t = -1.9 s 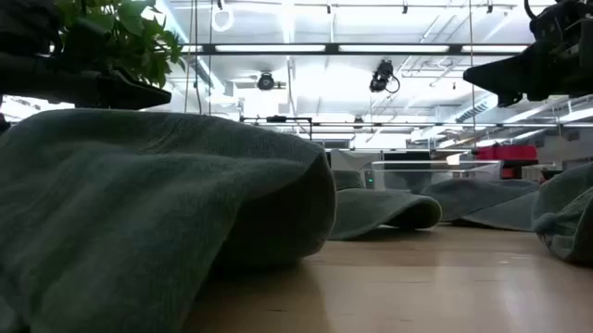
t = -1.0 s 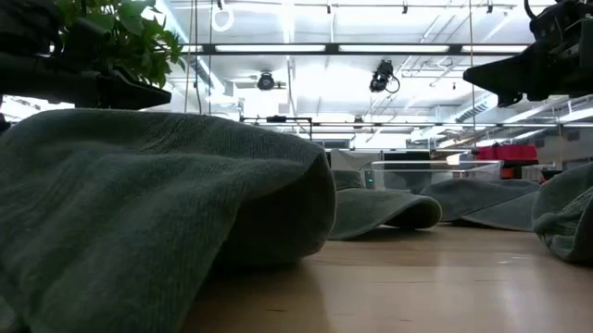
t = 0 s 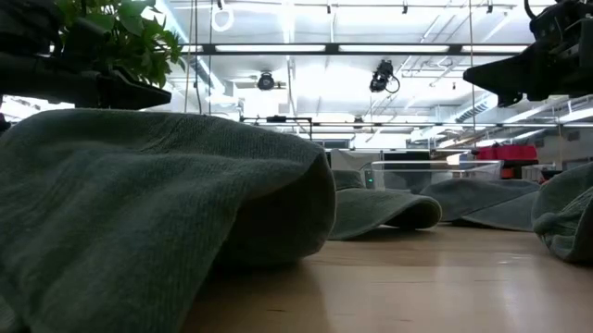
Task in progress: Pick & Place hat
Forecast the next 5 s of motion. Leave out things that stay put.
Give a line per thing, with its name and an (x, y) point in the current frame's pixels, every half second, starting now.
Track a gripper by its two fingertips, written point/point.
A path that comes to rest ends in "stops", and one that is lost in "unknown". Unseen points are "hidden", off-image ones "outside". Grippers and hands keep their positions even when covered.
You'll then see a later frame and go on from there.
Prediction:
robot's left gripper: (172, 97)/(170, 100) (172, 97)/(170, 100) (172, 97)/(170, 100) (172, 97)/(170, 100) (172, 97)/(170, 100) (172, 93)/(171, 98) (172, 80)/(171, 72) (172, 79)/(172, 69) (190, 7)/outside (244, 38)/(242, 31) (248, 45)/(244, 36)
robot's right gripper: (466, 74)/(464, 76) (466, 74)/(464, 76) (466, 74)/(464, 76) (466, 74)/(464, 76) (466, 74)/(464, 76) (466, 73)/(464, 77) (467, 72)/(463, 77) (478, 23)/(465, 40) (454, 69)/(444, 84) (487, 158)/(483, 158) (480, 184)/(475, 182)

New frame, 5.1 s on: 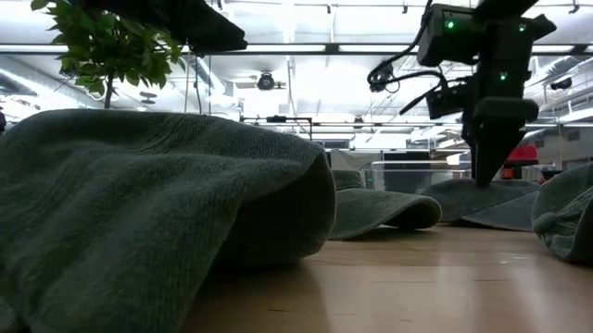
gray baseball cap: (491, 203) (490, 191) (479, 134) (447, 147) (440, 167) (441, 183) (441, 189) stops
green baseball cap: (357, 205) (357, 205) (357, 205) (357, 205) (357, 205) (357, 205) (357, 205) (357, 205) (361, 205) (366, 205) (435, 207)
robot's left gripper: (247, 46)/(244, 37) (245, 51)/(241, 42) (245, 51)/(241, 42) (245, 51)/(241, 42) (245, 52)/(241, 42) (245, 52)/(241, 42) (244, 54)/(241, 43) (207, 89)/(202, 72) (168, 165)/(163, 157) (174, 192)/(174, 191) (264, 57)/(264, 57)
robot's right gripper: (481, 188)/(476, 186) (478, 210)/(477, 210) (423, 94)/(422, 94) (413, 132)/(413, 132) (424, 167)/(422, 166) (416, 158)/(409, 146) (380, 89)/(374, 84) (418, 98)/(399, 100) (409, 97)/(391, 99) (387, 80)/(372, 85) outside/(317, 10)

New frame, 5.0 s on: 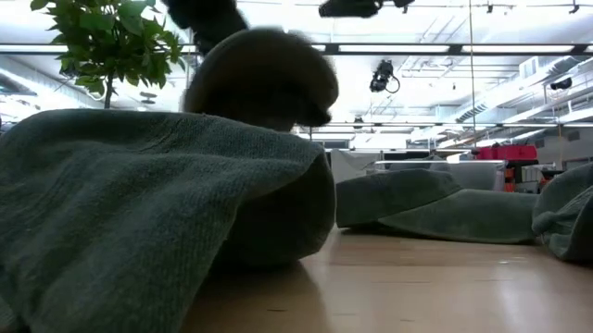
gray baseball cap: (261, 83) (276, 97) (258, 120) (296, 121) (364, 95) (424, 119) (424, 134) (427, 135) (429, 142) (428, 157) (434, 166)
robot's left gripper: (264, 57)/(264, 57) (278, 67)/(278, 67) (283, 87)/(283, 86) (284, 91)/(284, 90) (277, 86)/(280, 87) (276, 92)/(280, 93) (273, 97)/(276, 99) (271, 98)/(275, 100) stops
robot's right gripper: outside/(317, 10) (292, 75)/(283, 76) (298, 114)/(291, 113) (320, 118)/(320, 118) (397, 68)/(397, 68) (437, 98)/(437, 98) (428, 115)/(428, 115) (438, 97)/(438, 97) (443, 122)/(443, 122) (451, 147)/(451, 147) (467, 159)/(459, 157)

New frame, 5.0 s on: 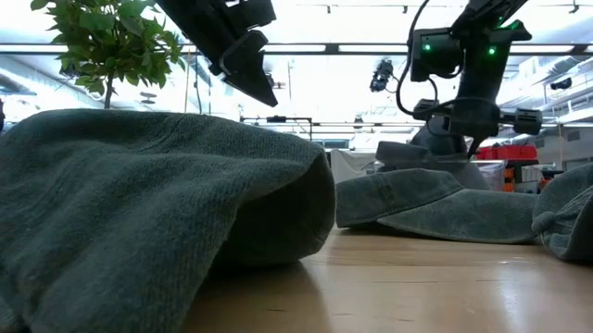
green baseball cap: (435, 207) (435, 207) (435, 207) (435, 207) (438, 211) (438, 216) (354, 143) (271, 113) hidden hidden hidden
robot's left gripper: (270, 102)/(275, 103) (272, 103)/(275, 104) (269, 74)/(267, 69) (237, 40)/(234, 28) (226, 50)/(222, 40) (226, 52)/(222, 43) (229, 54)/(227, 47) (214, 18)/(213, 13) (206, 19)/(205, 18) (201, 28)/(200, 27) (201, 29)/(201, 27)
robot's right gripper: (467, 159)/(459, 157) (456, 122)/(450, 119) (394, 41)/(392, 43) (410, 108)/(406, 111) (433, 184)/(414, 187) (410, 220)/(407, 219) (339, 122)/(339, 122) (271, 100)/(271, 100) (228, 141)/(228, 141) (239, 158)/(238, 155) (264, 169)/(259, 161)

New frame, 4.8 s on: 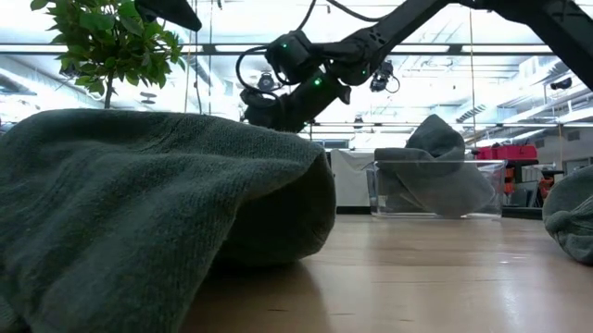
green baseball cap: (153, 217) (153, 217) (153, 217) (153, 217) (153, 217) (132, 214) (133, 222) (148, 214) (204, 131) (229, 104) (223, 141)
robot's left gripper: (201, 29)/(201, 28) (201, 29)/(201, 28) (205, 32)/(202, 26) (189, 55)/(159, 31) (161, 116)/(96, 77) (105, 176)/(25, 139) (65, 233)/outside (118, 207)/(116, 206) (220, 109)/(219, 109) (231, 89)/(231, 89) (245, 122)/(247, 122)
robot's right gripper: (248, 163)/(243, 155) (302, 153)/(297, 149) (349, 62)/(343, 62) (371, 35)/(357, 39) (365, 31)/(351, 35) stops

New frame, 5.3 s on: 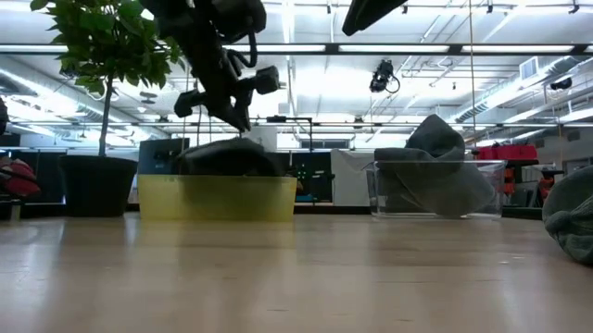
green baseball cap: (228, 184) (228, 184) (228, 184) (228, 184) (230, 191) (239, 192) (246, 191) stops
green baseball cap: (232, 165) (232, 165) (232, 165) (232, 165) (237, 176) (251, 173) (260, 137) (245, 142) (248, 177) stops
yellow plastic bin: (217, 198) (217, 198) (217, 198) (217, 198) (217, 198) (226, 198) (235, 198) stops
robot's left gripper: (246, 129)/(250, 127) (256, 96)/(260, 98) (207, 124)/(201, 129) (219, 128)/(218, 130) (221, 161)/(219, 163) (237, 156)/(237, 156) (244, 114)/(244, 114) (239, 120)/(239, 120) (220, 161)/(226, 162) (249, 119)/(255, 120) (231, 142)/(235, 142)
robot's right gripper: (358, 27)/(347, 32) (361, 28)/(349, 34) (358, 27)/(346, 31) (365, 57)/(355, 56) (401, 103)/(392, 102) (413, 138)/(403, 134) (408, 136)/(398, 133) (397, 133)/(387, 129) (395, 132)/(384, 128) (394, 131)/(383, 128) (387, 128)/(376, 125)

